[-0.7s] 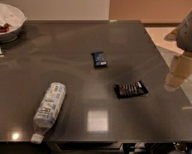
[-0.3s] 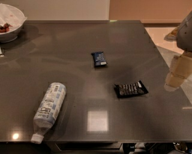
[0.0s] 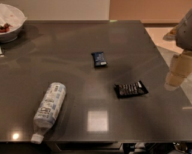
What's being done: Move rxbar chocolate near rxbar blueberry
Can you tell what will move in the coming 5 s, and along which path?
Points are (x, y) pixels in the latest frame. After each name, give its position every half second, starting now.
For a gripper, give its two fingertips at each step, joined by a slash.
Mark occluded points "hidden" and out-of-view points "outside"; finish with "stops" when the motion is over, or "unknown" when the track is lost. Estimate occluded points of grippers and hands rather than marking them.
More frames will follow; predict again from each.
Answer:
black chocolate rxbar: (131, 90) (131, 90) (131, 90) (131, 90) (131, 90) (131, 90) (131, 92) (130, 94) (130, 90) (127, 82) (121, 70)
robot gripper: (170, 88)/(164, 38) (160, 92)/(153, 46) (151, 99)/(142, 55) (142, 107)/(131, 65) (138, 111)/(127, 71) (138, 113)/(126, 76) (134, 106)/(127, 82) (131, 101)/(127, 86) (131, 96)/(127, 82) (128, 86)/(125, 75) (122, 73)/(121, 63)

